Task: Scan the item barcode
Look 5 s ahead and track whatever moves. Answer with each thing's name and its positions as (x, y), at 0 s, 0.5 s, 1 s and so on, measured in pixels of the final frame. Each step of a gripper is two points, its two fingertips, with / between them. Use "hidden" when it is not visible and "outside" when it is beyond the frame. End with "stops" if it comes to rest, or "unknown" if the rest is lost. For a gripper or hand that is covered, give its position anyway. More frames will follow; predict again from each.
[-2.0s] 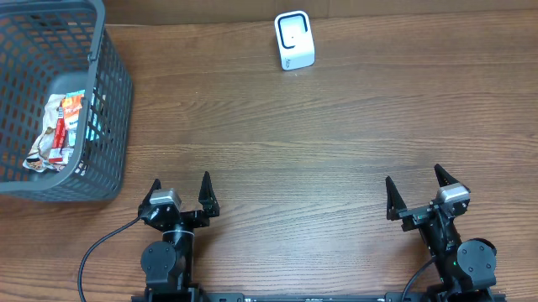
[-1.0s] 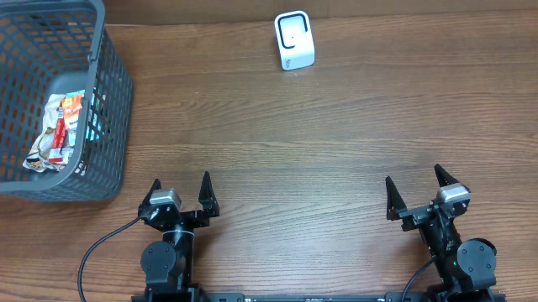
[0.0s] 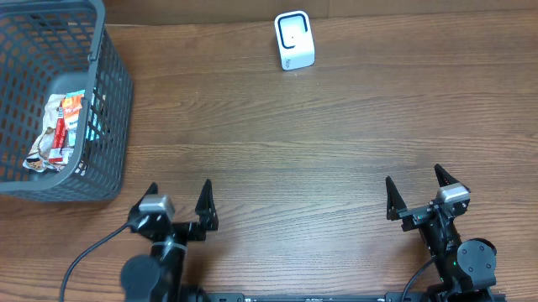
teal wipes packet: (82, 118) (82, 118) hidden (82, 118) (82, 118) (82, 118) (82, 118) (82, 118) (81, 118) (79, 117) (73, 109)
small orange tissue pack: (74, 112) (74, 112) hidden (74, 112) (74, 112) (74, 112) (74, 112) (74, 111) (73, 110) (72, 108) (64, 101)
robot's left gripper: (164, 177)/(211, 180) (151, 166)/(207, 175) (135, 68)/(194, 80) (22, 39)/(92, 33) (5, 70)/(63, 56) (20, 108)/(63, 90) (46, 113)/(84, 100) (62, 121)/(95, 109) (69, 119)/(96, 110) (77, 119)/(100, 111) (80, 118)/(98, 113)

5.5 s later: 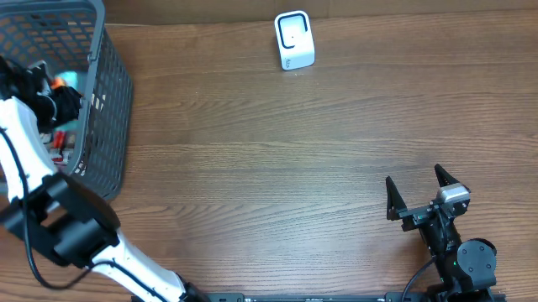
teal wipes packet: (67, 102) (12, 52) (101, 49) (241, 105) (355, 151) (363, 157) stops
small orange tissue pack: (57, 94) (5, 56) (92, 54) hidden hidden hidden hidden hidden (368, 151) stops
green-lidded jar: hidden (44, 73) (124, 67) (245, 120) (343, 162) hidden hidden hidden hidden hidden hidden
robot's left gripper: (58, 103)/(78, 96) (17, 58)/(45, 50) (116, 55)/(146, 54) (270, 99)/(293, 105) (348, 154)/(367, 163) (357, 160)/(379, 170) (353, 160)/(390, 175) (354, 136)/(394, 155) (324, 116)/(365, 129) (332, 124)/(371, 139) (354, 149)/(388, 171)

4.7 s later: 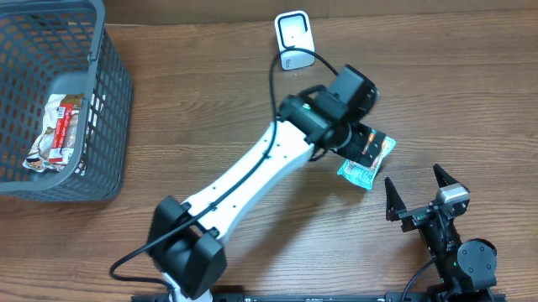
teal wipes packet: (367, 159) (367, 159) (367, 159) (368, 160) (369, 160) (370, 159) (369, 155) (340, 139) (325, 157) (340, 180) (337, 184)
small orange tissue pack: (368, 151) (368, 151) (369, 153) (371, 154) (372, 153) (372, 152) (372, 148) (345, 131) hidden hidden hidden
green-lidded jar: hidden hidden hidden hidden hidden hidden (364, 168) (364, 168) (364, 168) (375, 179) (376, 180)
robot's left gripper: (344, 133)/(381, 153) (354, 148)/(387, 171) (356, 157)/(385, 177) (358, 156)/(385, 176) (364, 152)/(388, 169) (360, 155)/(381, 170) (365, 151)/(382, 164) (332, 137)/(348, 144) (319, 157)/(335, 163) (335, 181)/(352, 187) (328, 177)/(346, 183)

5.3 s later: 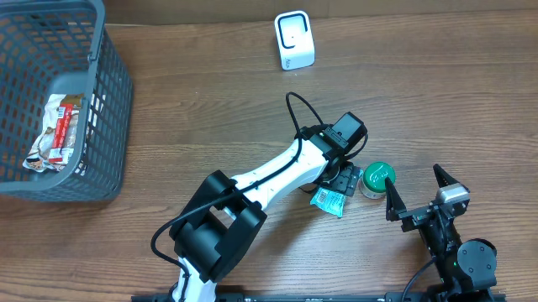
robot's left gripper: (319, 178)/(350, 188) (315, 158)/(341, 164) (312, 159)/(335, 166) (306, 145)/(333, 154) (312, 141)/(343, 155) (335, 157)/(363, 176) (329, 169)/(359, 189) (199, 19)/(249, 24) (12, 41)/(71, 29) (7, 101)/(58, 85) (9, 118)/(56, 103)

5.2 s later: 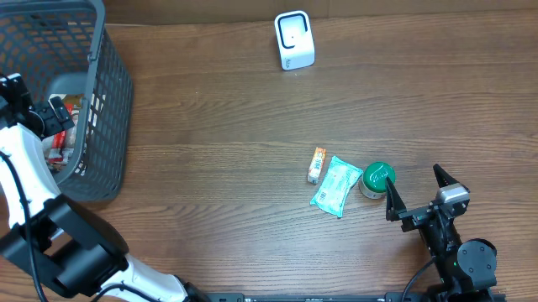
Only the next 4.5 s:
white and brown snack bag: (62, 134) (62, 134) (67, 134) (69, 135) (48, 111) (38, 71) (114, 85) (215, 118) (229, 145) (248, 159)
red stick packet: (60, 133) (61, 133) (65, 135) (66, 136) (41, 114) (32, 88) (106, 99) (205, 124) (219, 150) (240, 164)
robot's left gripper: (10, 123)/(57, 109) (37, 137)/(77, 127) (52, 141)/(85, 133) (66, 138)/(73, 136) (26, 105)/(32, 103) (6, 57)/(11, 55) (167, 85)/(171, 84) (223, 122)/(226, 122) (233, 147)/(236, 147) (253, 164)/(257, 165)

